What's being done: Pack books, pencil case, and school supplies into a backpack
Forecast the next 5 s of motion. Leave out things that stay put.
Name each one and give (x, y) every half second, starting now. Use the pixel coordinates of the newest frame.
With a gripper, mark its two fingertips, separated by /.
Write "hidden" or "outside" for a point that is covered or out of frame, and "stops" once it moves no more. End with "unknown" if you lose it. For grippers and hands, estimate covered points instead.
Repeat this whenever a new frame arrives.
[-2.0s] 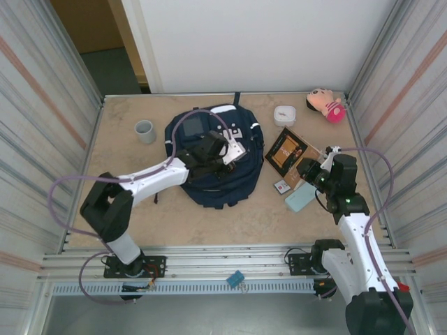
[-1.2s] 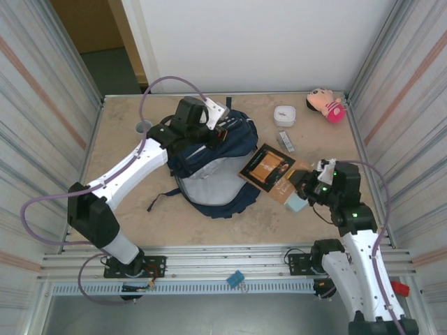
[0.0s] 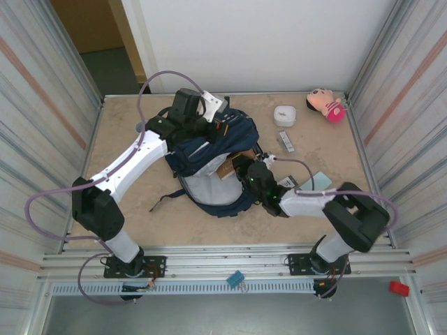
black and orange book: (229, 154) hidden (220, 154) (220, 154) hidden hidden (218, 149) hidden hidden hidden hidden
robot's left gripper: (225, 125)/(225, 126) (224, 124)/(224, 124) (221, 121)/(221, 121) (221, 120)/(222, 120) (222, 121)/(222, 121) (222, 122)/(222, 123) (225, 132)/(226, 133) (241, 177)/(241, 177) (222, 152)/(239, 160) (173, 172)/(192, 169) (163, 182)/(179, 175)
robot's right gripper: (235, 157)/(236, 159) (223, 149)/(225, 155) (224, 158)/(229, 171) (227, 168)/(232, 178) (222, 166)/(225, 172) (220, 160)/(225, 169) (241, 161)/(249, 169) (260, 164)/(272, 165) (252, 173)/(267, 165) (221, 216)/(225, 193) (216, 204)/(216, 202)

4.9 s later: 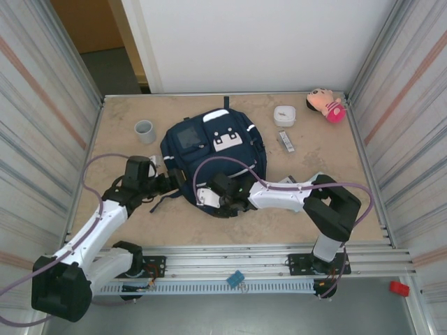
navy blue backpack: (214, 161) (218, 155) (222, 149) (223, 147) (221, 148) (219, 148) (222, 152) (225, 157) (228, 159) stops
robot's left gripper: (165, 183)/(181, 176) (167, 180)/(180, 174) (176, 178)/(185, 177) (192, 172)/(193, 173) (201, 174)/(201, 174) (217, 181)/(221, 185) (202, 168)/(213, 191) (212, 177)/(214, 184) (219, 190)/(219, 191) (221, 188)/(221, 189) (223, 183)/(223, 184)
robot's right gripper: (216, 210)/(218, 199) (230, 183)/(230, 182) (241, 166)/(241, 164) (240, 165)/(240, 164) (235, 169)/(235, 167) (230, 173)/(231, 172) (242, 182)/(242, 180) (245, 184)/(245, 182) (235, 199)/(240, 181) (232, 190)/(240, 174) (237, 183)/(239, 180)

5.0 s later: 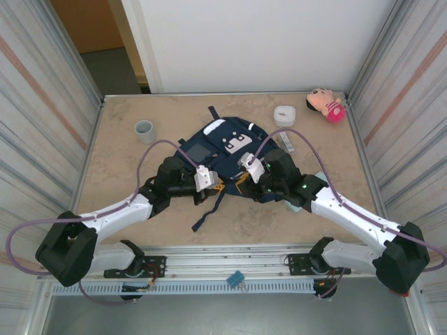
navy blue backpack: (229, 159) (229, 161) (229, 161) (229, 162) (229, 162) (228, 163) (227, 163) (223, 165) (219, 169) (219, 169) (218, 165)
robot's left gripper: (223, 183)/(223, 184) (222, 186)/(222, 187) (222, 185)/(222, 186) (219, 184)/(221, 193) (242, 186)/(242, 187) (243, 186)/(243, 187) (240, 188)/(240, 189) (217, 193)/(217, 193) (221, 186)/(227, 206) (236, 201)/(237, 210) (228, 194)/(228, 195)
robot's right gripper: (238, 183)/(239, 180) (235, 182)/(237, 180) (242, 179)/(243, 179) (251, 179)/(252, 179) (249, 180)/(249, 179) (254, 180)/(256, 179) (266, 178)/(267, 178) (269, 173)/(270, 173) (260, 182)/(267, 182) (259, 182)/(267, 182) (250, 185)/(257, 182)

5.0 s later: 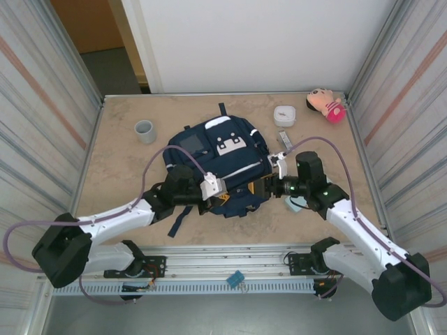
robot's left gripper: (228, 194)/(228, 195) (225, 187)/(225, 187) (222, 182)/(223, 182) (222, 184)/(222, 185) (222, 184)/(223, 185) (223, 186)/(223, 187) (224, 186)/(224, 187) (224, 186)/(224, 187) (224, 186)/(224, 186) (222, 186)/(222, 186) (227, 180)/(231, 197)
robot's right gripper: (249, 185)/(256, 182) (244, 204)/(248, 201) (251, 190)/(259, 182) (241, 176)/(248, 176) (246, 177)/(253, 178) (235, 180)/(241, 180) (235, 181)/(237, 181) (234, 182)/(236, 182) (232, 184)/(234, 183) (249, 177)/(249, 177) (242, 186)/(242, 186)

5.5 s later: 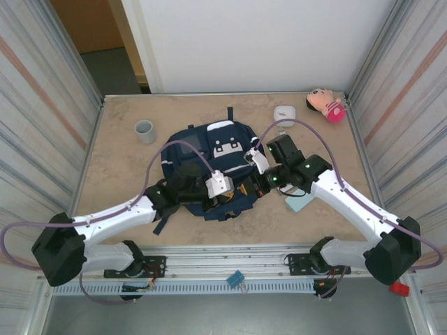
navy blue backpack: (211, 168) (211, 168) (210, 169) (207, 171) (205, 174) (206, 176) (205, 182) (205, 184) (205, 184) (205, 184) (206, 179)
robot's left gripper: (232, 190)/(232, 191) (229, 191)/(229, 193) (227, 189)/(227, 191) (213, 182)/(218, 198) (229, 183)/(230, 187) (219, 185)/(220, 186) (218, 183)/(221, 194) (208, 174)/(215, 197) (203, 185)/(205, 210) (206, 196)/(204, 217) (208, 187)/(209, 188)
robot's right gripper: (242, 188)/(243, 188) (238, 190)/(240, 188) (247, 183)/(247, 183) (244, 188)/(245, 188) (240, 186)/(240, 186) (257, 169)/(257, 170) (254, 162)/(264, 164) (257, 167)/(268, 168) (249, 185)/(260, 186) (247, 182)/(258, 183) (246, 179)/(258, 182)

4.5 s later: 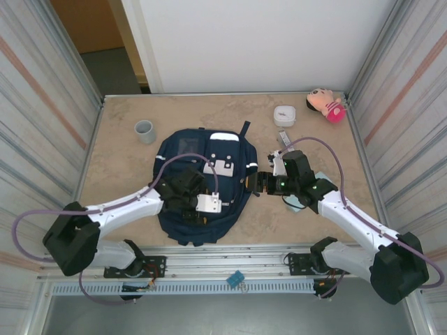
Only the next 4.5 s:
robot's left gripper: (206, 196)/(204, 217) (208, 187)/(209, 187) (212, 168)/(212, 169) (211, 165)/(212, 166) (207, 170)/(207, 171) (207, 183)/(207, 184) (203, 187)/(203, 187) (211, 173)/(212, 191) (225, 188)/(225, 212) (227, 198)/(227, 198)
robot's right gripper: (247, 182)/(258, 183) (246, 180)/(257, 182) (235, 195)/(249, 201) (237, 198)/(240, 199) (242, 197)/(254, 195) (241, 188)/(252, 171) (225, 182)/(227, 172) (222, 176)/(222, 176) (235, 181)/(237, 173) (254, 180)/(263, 169)

